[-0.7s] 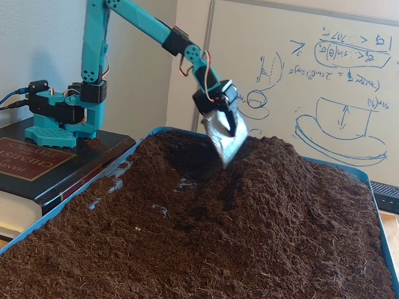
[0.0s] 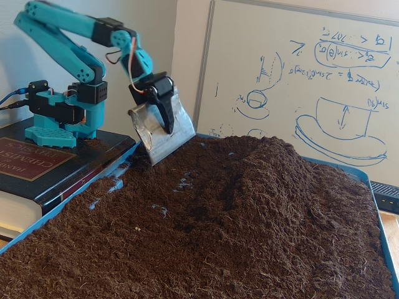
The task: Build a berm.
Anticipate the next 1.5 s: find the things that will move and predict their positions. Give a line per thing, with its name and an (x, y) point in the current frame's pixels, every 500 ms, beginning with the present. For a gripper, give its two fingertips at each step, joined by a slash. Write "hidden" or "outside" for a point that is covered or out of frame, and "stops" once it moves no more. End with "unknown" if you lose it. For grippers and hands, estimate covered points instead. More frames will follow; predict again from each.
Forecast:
silver metal scoop: (162, 126) (134, 148) (130, 147) (126, 146)
black robot gripper: (170, 133)/(166, 132) (142, 156)/(139, 153) (137, 155)/(135, 153) (133, 154)/(131, 152)

